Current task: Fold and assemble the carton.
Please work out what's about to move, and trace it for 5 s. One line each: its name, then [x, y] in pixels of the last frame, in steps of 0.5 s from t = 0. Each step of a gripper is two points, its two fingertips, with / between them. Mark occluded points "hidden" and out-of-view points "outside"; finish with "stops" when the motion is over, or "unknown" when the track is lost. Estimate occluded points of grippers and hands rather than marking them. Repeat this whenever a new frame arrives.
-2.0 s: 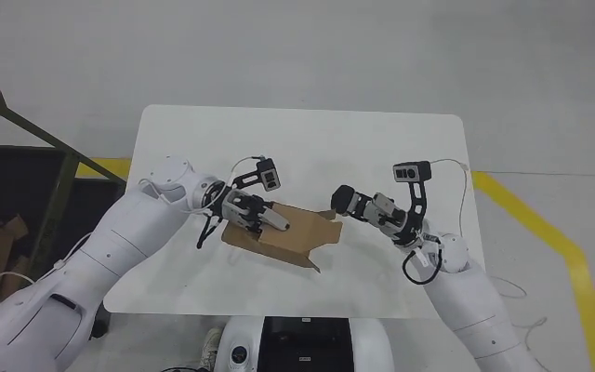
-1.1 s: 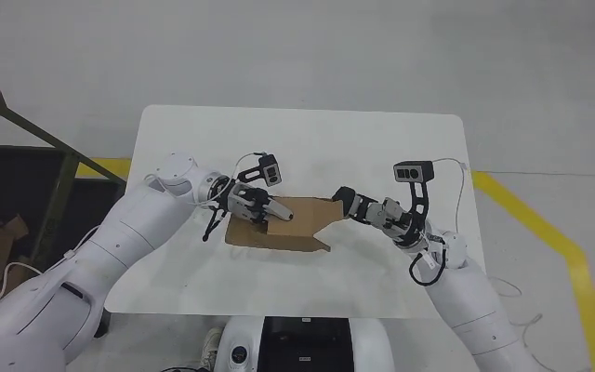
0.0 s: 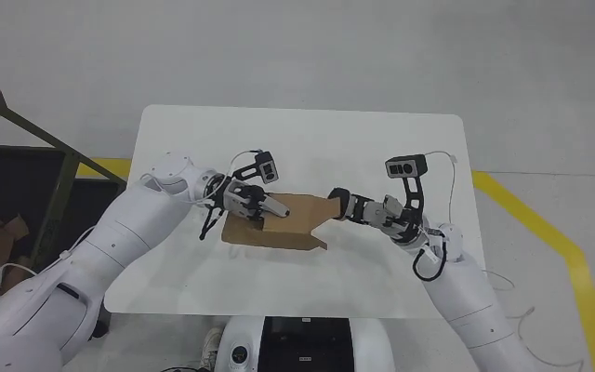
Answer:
brown cardboard carton: [278, 220] [278, 219] [276, 213] [260, 200] [258, 199] [263, 208] [263, 215] [263, 218] [262, 223] [262, 228] [261, 229]
robot's left gripper: [289, 215]/[289, 215] [289, 213]/[289, 213] [286, 208]/[286, 207] [271, 194]/[270, 193] [269, 192]/[269, 192] [272, 204]/[272, 203] [275, 210]/[275, 210] [275, 215]/[275, 215] [277, 226]/[277, 226] stops
robot's right gripper: [390, 202]/[327, 200] [379, 215]/[315, 213] [377, 212]/[315, 209] [394, 222]/[328, 214] [361, 253]/[297, 240] [355, 235]/[298, 224] [353, 231]/[295, 222] [386, 209]/[336, 190] [330, 201]/[323, 174] [327, 208]/[326, 170] [320, 214]/[328, 164]

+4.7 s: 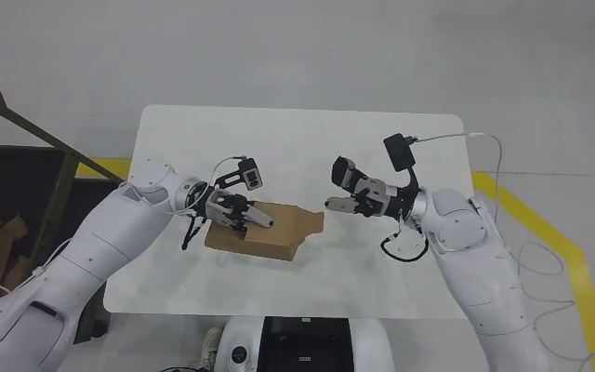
robot's left gripper: [273, 225]/[273, 225] [273, 226]/[273, 225] [273, 225]/[273, 225] [273, 225]/[273, 225] [273, 225]/[273, 225] [273, 225]/[273, 225] [273, 225]/[273, 225] [273, 225]/[273, 225] [273, 225]/[273, 225] [273, 225]/[273, 225] [286, 229]/[286, 229]
robot's right gripper: [328, 207]/[329, 168] [309, 224]/[321, 165] [305, 229]/[319, 169] [302, 235]/[318, 176] [296, 234]/[314, 175] [296, 244]/[314, 182] [290, 241]/[309, 181] [284, 239]/[304, 179] [284, 235]/[305, 175] [309, 229]/[333, 173] [323, 236]/[347, 175]

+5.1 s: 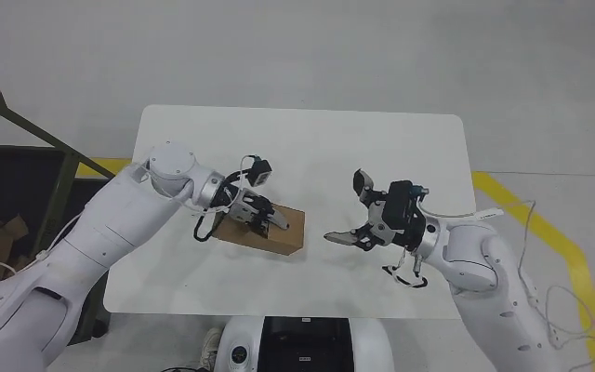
brown cardboard carton: [261, 227] [270, 221] [282, 218] [296, 216] [304, 213] stops
robot's left gripper: [289, 228]/[289, 228] [300, 228]/[301, 228] [303, 225]/[304, 225] [304, 219]/[340, 222] [321, 204]/[365, 209] [313, 171]/[344, 181] [269, 147]/[290, 173] [229, 150]/[246, 188] [192, 152]/[213, 189] [182, 151]/[204, 186] [182, 151]/[204, 186]
robot's right gripper: [325, 241]/[348, 178] [333, 258]/[354, 193] [343, 264]/[364, 200] [351, 269]/[371, 206] [349, 269]/[369, 205] [354, 265]/[377, 201] [338, 266]/[359, 204] [316, 259]/[342, 198] [289, 252]/[325, 196] [276, 241]/[318, 186] [275, 242]/[316, 186]

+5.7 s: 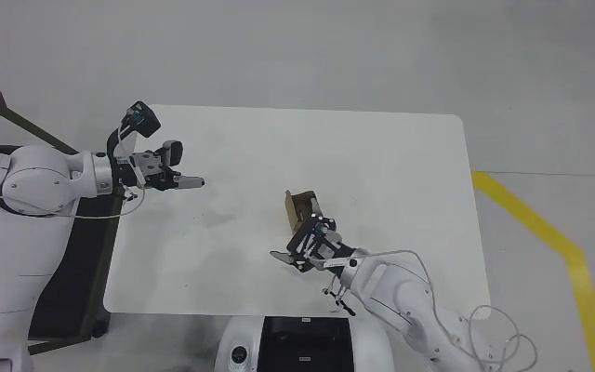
brown cardboard carton: [304, 213] [304, 213] [301, 213] [295, 211] [299, 211] [304, 205] [307, 203] stops
robot's right gripper: [270, 257]/[308, 203] [269, 244]/[301, 203] [289, 214]/[292, 211] [296, 217]/[296, 216] [301, 212]/[301, 211] [312, 218]/[308, 189] [304, 231]/[321, 171] [300, 248]/[340, 197] [284, 250]/[333, 212] [273, 230]/[327, 203] [283, 213]/[337, 194]

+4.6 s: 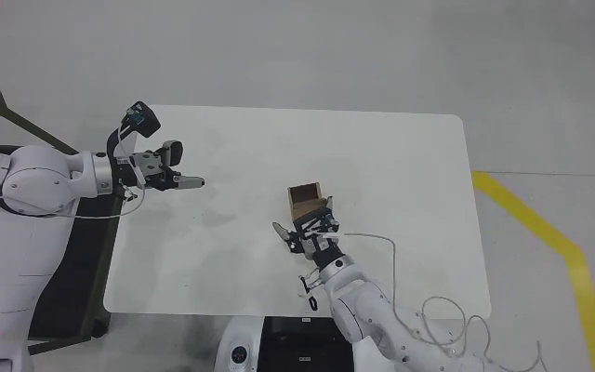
brown cardboard carton: [307, 203] [308, 201] [322, 201] [333, 204] [337, 206] [337, 206] [335, 203] [331, 196] [325, 187] [320, 179] [324, 176]
robot's right gripper: [271, 226]/[324, 200] [287, 211]/[341, 194] [315, 211]/[371, 198] [346, 207]/[404, 200] [326, 211]/[375, 198] [338, 204]/[360, 199] [351, 199]/[351, 199] [352, 198]/[352, 198] [340, 178]/[341, 178] stops

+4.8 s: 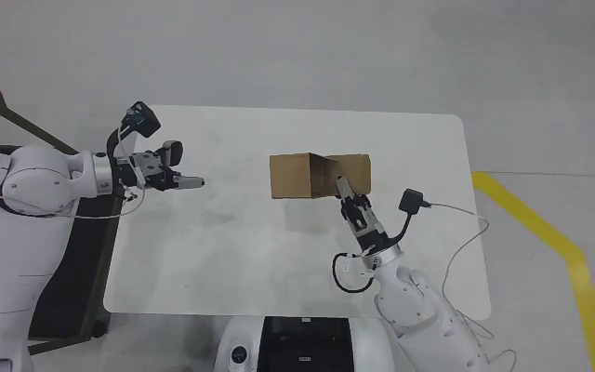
brown cardboard carton: [318, 176] [328, 179] [326, 191] [327, 190] [330, 186] [324, 189] [324, 187] [320, 189] [315, 191] stops
robot's left gripper: [182, 151]/[204, 186] [205, 148]/[218, 193] [235, 168]/[240, 214] [243, 175]/[246, 220] [252, 162]/[256, 221] [263, 163]/[268, 229] [263, 162]/[270, 227] [277, 169]/[282, 233] [281, 171]/[286, 233] [285, 177]/[289, 225] [285, 178]/[289, 222]
robot's right gripper: [339, 176]/[339, 176] [345, 186]/[345, 186] [342, 201]/[342, 201] [343, 201]/[343, 201] [346, 195]/[346, 195] [339, 198]/[339, 198] [338, 197]/[338, 197] [336, 197]/[336, 198] [330, 199]/[329, 199] [327, 200]/[327, 200] [327, 195]/[325, 202]

